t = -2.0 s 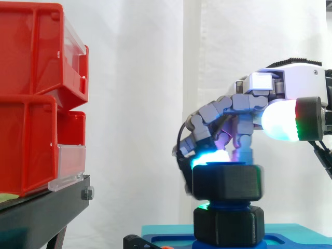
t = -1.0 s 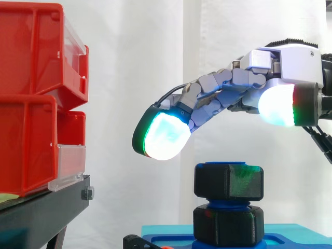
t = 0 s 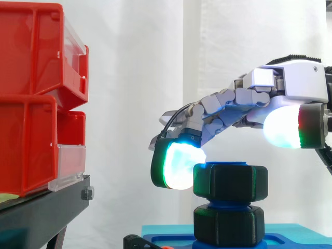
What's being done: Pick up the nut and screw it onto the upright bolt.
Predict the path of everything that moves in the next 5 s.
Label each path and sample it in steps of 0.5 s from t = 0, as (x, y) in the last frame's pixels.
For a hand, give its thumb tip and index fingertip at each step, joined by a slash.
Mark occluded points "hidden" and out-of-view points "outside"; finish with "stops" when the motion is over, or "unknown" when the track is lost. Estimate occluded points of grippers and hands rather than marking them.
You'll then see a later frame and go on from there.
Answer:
five-fingered robot hand: (264, 126)/(176, 189) (259, 123)/(201, 189) (258, 127)/(219, 186) (254, 120)/(196, 175) (252, 103)/(164, 150) (261, 105)/(153, 165) (267, 105)/(151, 176) (268, 105)/(164, 185) (264, 105)/(181, 188) (257, 104)/(198, 187) (256, 93)/(215, 174)

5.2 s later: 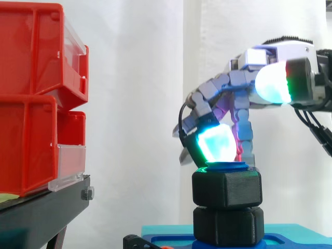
five-fingered robot hand: (255, 84)/(221, 166) (246, 19)/(163, 99) (251, 48)/(151, 125) (263, 76)/(156, 158) (267, 80)/(157, 163) (269, 91)/(159, 173) (261, 80)/(150, 159) (259, 87)/(159, 170) (263, 93)/(174, 185) (257, 98)/(197, 186) (252, 96)/(221, 179)

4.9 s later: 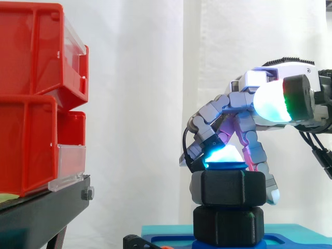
five-fingered robot hand: (254, 103)/(228, 184) (247, 67)/(195, 161) (244, 50)/(160, 138) (248, 50)/(142, 138) (257, 72)/(144, 162) (264, 95)/(151, 183) (267, 104)/(156, 192) (266, 107)/(159, 193) (266, 112)/(168, 198) (261, 107)/(177, 194) (259, 115)/(201, 192)

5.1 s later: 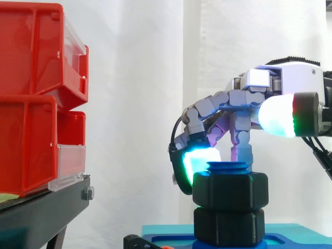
five-fingered robot hand: (259, 116)/(205, 191) (256, 116)/(215, 190) (255, 95)/(200, 177) (259, 91)/(166, 158) (263, 90)/(140, 145) (268, 102)/(141, 160) (272, 109)/(146, 170) (275, 116)/(151, 179) (275, 123)/(160, 189) (276, 130)/(169, 199) (268, 124)/(191, 196)

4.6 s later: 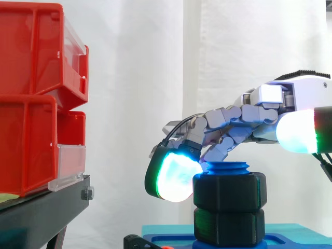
five-fingered robot hand: (276, 131)/(171, 201) (266, 120)/(198, 192) (255, 97)/(212, 168) (245, 54)/(159, 129) (253, 69)/(153, 144) (261, 90)/(157, 167) (263, 94)/(159, 171) (265, 97)/(161, 175) (263, 108)/(161, 186) (259, 124)/(160, 201) (257, 130)/(169, 207)

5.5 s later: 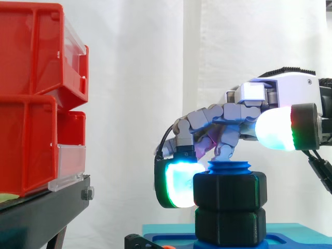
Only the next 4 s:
five-fingered robot hand: (255, 129)/(184, 207) (254, 134)/(191, 203) (252, 138)/(193, 198) (249, 133)/(175, 192) (246, 129)/(158, 186) (254, 135)/(161, 197) (261, 142)/(168, 208) (258, 143)/(173, 206) (254, 141)/(178, 204)

